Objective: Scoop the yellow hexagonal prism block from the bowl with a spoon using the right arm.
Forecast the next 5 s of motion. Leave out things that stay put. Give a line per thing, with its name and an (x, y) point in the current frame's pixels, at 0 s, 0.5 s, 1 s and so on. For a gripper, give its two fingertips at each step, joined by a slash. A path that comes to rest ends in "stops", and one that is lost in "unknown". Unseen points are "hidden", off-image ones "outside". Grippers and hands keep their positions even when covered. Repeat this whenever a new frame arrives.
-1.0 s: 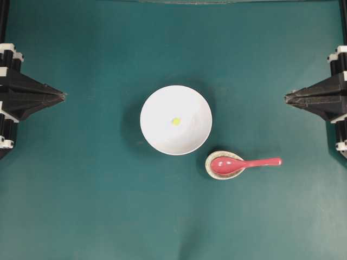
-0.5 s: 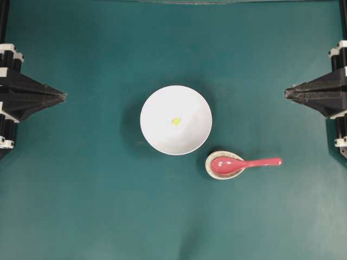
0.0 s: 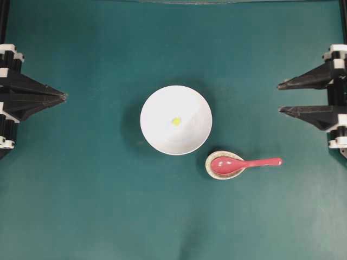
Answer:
red soup spoon: (242, 164) (242, 164) (242, 164) (242, 164) (242, 164) (241, 165) (233, 158) (221, 144) (209, 129) (200, 120) (193, 118)
yellow hexagonal block: (176, 121) (176, 121) (176, 121) (176, 121) (176, 121) (176, 121) (176, 121) (176, 121) (176, 121) (176, 121) (170, 119)
robot's right gripper: (285, 118)/(284, 77) (255, 138)/(253, 103) (250, 163)/(247, 132) (251, 176)/(249, 147) (252, 178)/(249, 149) (251, 173)/(249, 154) (247, 170)/(246, 150) (226, 144)/(227, 124) (215, 120)/(218, 102) (208, 126)/(210, 109) (197, 124)/(201, 107)

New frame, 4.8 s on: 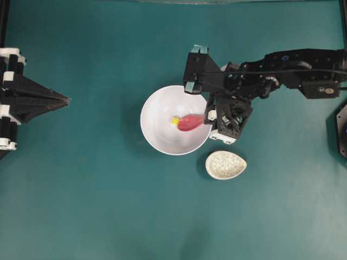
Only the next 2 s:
red soup spoon: (199, 120) (184, 116) (173, 112) (188, 107) (202, 102)
yellow hexagonal block: (175, 121) (161, 116) (152, 112) (167, 106) (182, 101)
robot's right gripper: (205, 127)/(208, 110) (186, 119)/(189, 102) (178, 114)/(181, 97) (187, 118)/(190, 100) (216, 112)/(218, 90)

